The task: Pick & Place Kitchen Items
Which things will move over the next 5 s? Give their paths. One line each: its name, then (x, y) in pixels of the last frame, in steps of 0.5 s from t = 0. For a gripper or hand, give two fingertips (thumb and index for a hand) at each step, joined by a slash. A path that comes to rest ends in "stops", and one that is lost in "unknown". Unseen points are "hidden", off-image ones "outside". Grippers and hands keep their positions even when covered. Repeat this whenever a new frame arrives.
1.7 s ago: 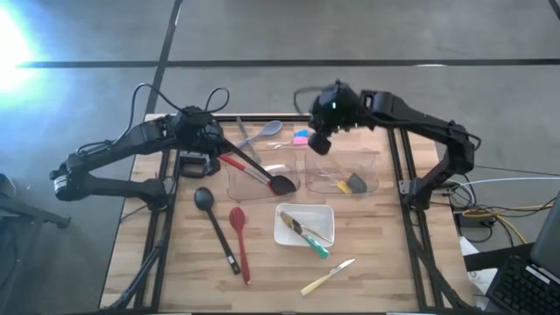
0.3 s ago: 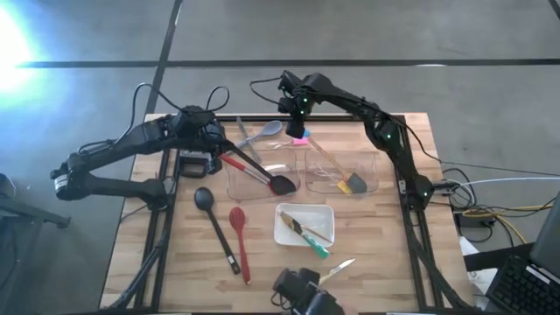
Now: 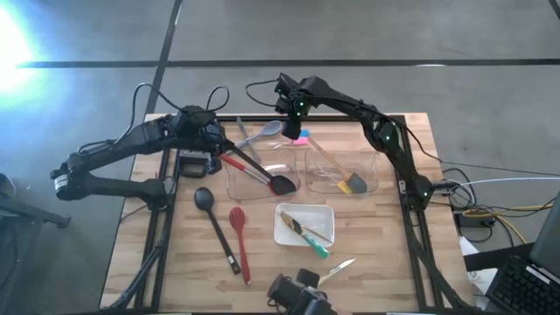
robot's right gripper: (290, 129)/(292, 123) (285, 137)/(288, 131) (286, 139)/(289, 135) (292, 146)/(295, 141) (289, 140)/(291, 133) (291, 120)/(294, 113) (290, 136)/(292, 130) (291, 145)/(293, 140) (285, 138)/(287, 133) (286, 148)/(288, 143) (287, 145)/(290, 140)

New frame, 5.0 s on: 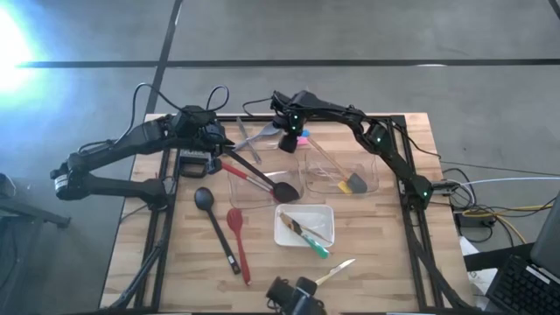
pink silicone brush: (289, 142) (289, 142) (289, 142) (289, 142) (289, 142) (290, 136) (288, 123) (300, 123) (319, 151) (327, 169) (328, 176)
robot's right gripper: (288, 145)/(290, 140) (298, 142)/(300, 137) (304, 139)/(306, 134) (304, 144)/(306, 140) (304, 144)/(304, 143) (301, 137)/(301, 137) (297, 122)/(297, 122) (316, 134)/(316, 133) (338, 158)/(338, 158) (346, 179)/(346, 178) (347, 185)/(347, 184)

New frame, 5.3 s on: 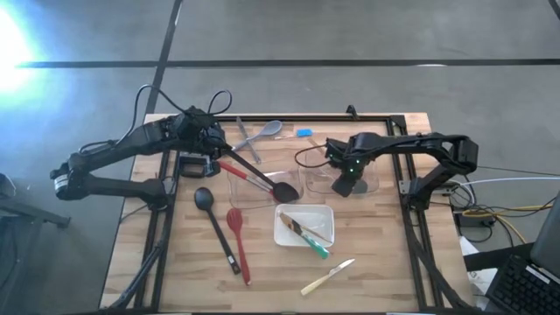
silver table knife: (248, 140) (248, 140) (248, 140) (248, 140) (248, 140) (248, 140) (248, 140) (250, 139) (251, 135) (249, 121) (261, 128)
hand on the left: outside outside outside (210, 296)/(203, 283) (223, 304)/(222, 288) (224, 302)/(225, 286) (225, 301)/(228, 286) (226, 300)/(229, 285) (222, 302)/(225, 288) (213, 311)/(212, 302) outside
robot's left gripper: (232, 149)/(232, 151) (238, 135)/(238, 137) (243, 117)/(244, 119) (238, 116)/(236, 125) (246, 125)/(242, 133) (247, 131)/(243, 136) (248, 135)/(245, 139) (247, 137)/(244, 141) (248, 133)/(247, 135) (245, 120)/(244, 123) (259, 124)/(259, 127)
robot's right gripper: (346, 186)/(348, 184) (337, 171)/(340, 165) (341, 150)/(344, 144) (338, 150)/(341, 143) (336, 149)/(338, 141) (335, 149)/(338, 141) (334, 148)/(336, 141) (333, 151)/(335, 144) (334, 155)/(336, 148) (334, 152)/(336, 145) (332, 150)/(334, 144)

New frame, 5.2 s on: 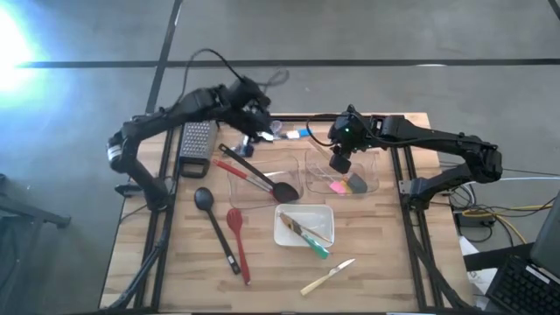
silver table knife: (266, 134) (299, 196) (310, 214) (306, 228) stops
robot's left gripper: (273, 137)/(272, 141) (302, 195)/(300, 198) (312, 214)/(310, 217) (305, 228)/(303, 230) (302, 226)/(300, 229) (302, 229)/(300, 232) (303, 223)/(296, 233) (288, 196)/(281, 209) (244, 179)/(242, 193) (220, 186)/(217, 198) (217, 199)/(218, 211)
robot's right gripper: (330, 149)/(332, 143) (333, 145)/(335, 138) (341, 116)/(345, 111) (345, 104)/(348, 99) stops

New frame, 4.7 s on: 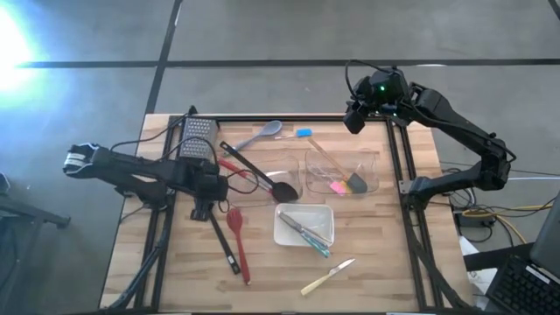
black serving spoon: (216, 226) (216, 226) (216, 226) (216, 226) (216, 226) (205, 232) (190, 237) (178, 240) (178, 240) (179, 240) (183, 240)
robot's left gripper: (217, 191)/(214, 203) (212, 205)/(215, 216) (216, 207)/(216, 218) (205, 215)/(213, 222) (206, 215)/(217, 219) (213, 215)/(225, 213) (212, 214)/(224, 213) (173, 216)/(185, 216) (172, 226)/(183, 225) (173, 227)/(182, 226) (185, 227)/(191, 227)

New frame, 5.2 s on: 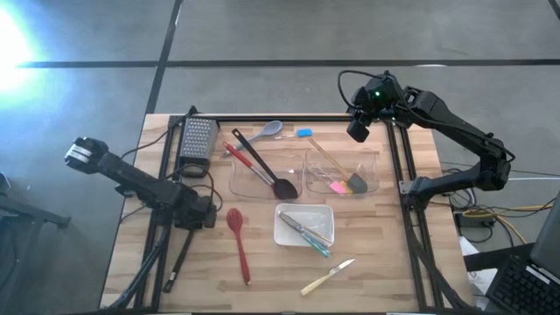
black serving spoon: (187, 241) (191, 240) (202, 227) (216, 191) (230, 154) (243, 125) (247, 137) (264, 149) (276, 154) (279, 159) (278, 159)
robot's left gripper: (190, 227)/(196, 227) (192, 226)/(195, 227) (207, 215)/(210, 216) (224, 164)/(226, 167) (232, 123)/(233, 125) (252, 127)/(251, 129) (255, 142)/(254, 143) (272, 163)/(271, 162) (283, 166)/(282, 165) (288, 172)/(287, 171) (288, 171)/(287, 170)
robot's right gripper: (350, 113)/(352, 109) (350, 113)/(352, 108) (350, 115)/(352, 111) (349, 115)/(352, 110) (351, 116)/(353, 113) (350, 116)/(353, 113) (324, 112)/(326, 109) (285, 123)/(287, 120) (276, 135)/(276, 132) (275, 142)/(274, 138) (275, 147)/(275, 140)

